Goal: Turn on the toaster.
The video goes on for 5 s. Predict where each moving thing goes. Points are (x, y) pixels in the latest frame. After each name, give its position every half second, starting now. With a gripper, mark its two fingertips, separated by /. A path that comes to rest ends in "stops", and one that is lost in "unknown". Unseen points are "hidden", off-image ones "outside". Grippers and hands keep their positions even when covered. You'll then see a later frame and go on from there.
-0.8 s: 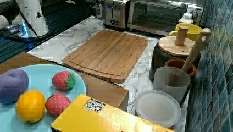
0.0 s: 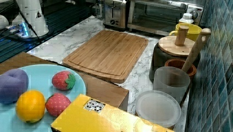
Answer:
black toaster lever: (112, 6) (112, 6) (112, 6) (112, 6) (112, 6) (112, 7) (112, 10) (112, 13) (112, 15) stops
robot gripper: outside outside (109, 4)/(111, 4) (109, 4)/(112, 5) (110, 5)/(112, 5) (110, 6)/(113, 6) (111, 9)/(113, 10) (111, 12)/(113, 13) (111, 14)/(113, 15) stops

